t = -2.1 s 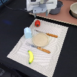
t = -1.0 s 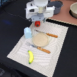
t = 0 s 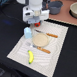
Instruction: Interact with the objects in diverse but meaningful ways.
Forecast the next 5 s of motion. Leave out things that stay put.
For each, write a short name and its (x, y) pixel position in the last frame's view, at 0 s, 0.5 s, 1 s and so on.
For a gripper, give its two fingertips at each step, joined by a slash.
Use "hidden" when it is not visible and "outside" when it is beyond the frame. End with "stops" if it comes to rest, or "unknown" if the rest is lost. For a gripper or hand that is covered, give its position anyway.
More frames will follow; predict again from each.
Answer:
red toy tomato: (37, 24) (37, 24) (36, 24) (40, 17) (44, 6) (47, 3) (50, 1) (52, 2) (54, 4) (56, 7) (52, 7)
gripper: (32, 24)/(40, 23) (32, 25)/(40, 24) (34, 25)/(39, 24) (37, 19)/(43, 19) (41, 7)/(47, 7) (45, 0)/outside (47, 0)/outside outside outside (55, 3)/(63, 1) (55, 3)/(64, 1)

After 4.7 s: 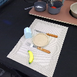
red toy tomato: (54, 9) (51, 6) (54, 7) (55, 6) (56, 6) (55, 6) hidden hidden (55, 6) stops
gripper: (54, 4)/(63, 2) outside outside (55, 2)/outside (54, 5)/(64, 2) (53, 10)/(62, 6) (51, 15)/(58, 9) (50, 19)/(53, 12) (45, 21)/(48, 14) (40, 22)/(43, 15) (35, 26)/(38, 19)

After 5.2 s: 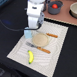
gripper: (34, 28)/(36, 20) (32, 29)/(33, 21) (33, 30)/(33, 21) (32, 32)/(32, 24) (30, 34)/(29, 26) (28, 34)/(27, 26) (28, 35)/(28, 26) (29, 37)/(28, 29) (28, 38)/(28, 29) (28, 36)/(28, 31) (30, 35)/(30, 30)

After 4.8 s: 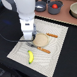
light blue milk carton: hidden (35, 29) (38, 26) (43, 20) (47, 18) (47, 22) (48, 24) stops
gripper: (28, 36)/(28, 31) (33, 33)/(32, 27) (40, 26)/(38, 21) (45, 21)/(43, 16) (50, 18)/(47, 14) (49, 23)/(47, 19) (50, 25)/(48, 21) (55, 17)/(51, 11) (56, 7)/(52, 1) (52, 12)/(49, 6) (46, 20)/(46, 12)

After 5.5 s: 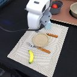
yellow toy banana: (31, 57) (31, 57) (31, 57) (31, 57) (31, 57) (31, 57) (31, 57) (31, 57) (31, 56) (34, 51) (34, 45)
gripper: (38, 29)/(43, 21) (31, 37)/(39, 30) (28, 45)/(38, 38) (26, 49)/(37, 44) (24, 52)/(35, 46) (24, 54)/(35, 49) (24, 55)/(36, 52) (25, 56)/(35, 55) (30, 56)/(32, 56) (34, 53)/(37, 53) (33, 44)/(36, 44)

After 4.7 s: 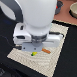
yellow toy banana: (36, 49) (34, 43) (33, 39) (33, 34) (33, 32) (31, 30) (31, 27) (33, 24) (36, 21) (38, 18) (38, 19)
gripper: (35, 48)/(38, 49) (32, 43)/(35, 42) (31, 39)/(33, 37) (31, 34)/(33, 33) (31, 32)/(33, 31) (29, 31)/(31, 30) (28, 28)/(30, 27) (32, 25)/(34, 24) (35, 21)/(37, 20) (37, 19)/(39, 18) (37, 20)/(39, 19)

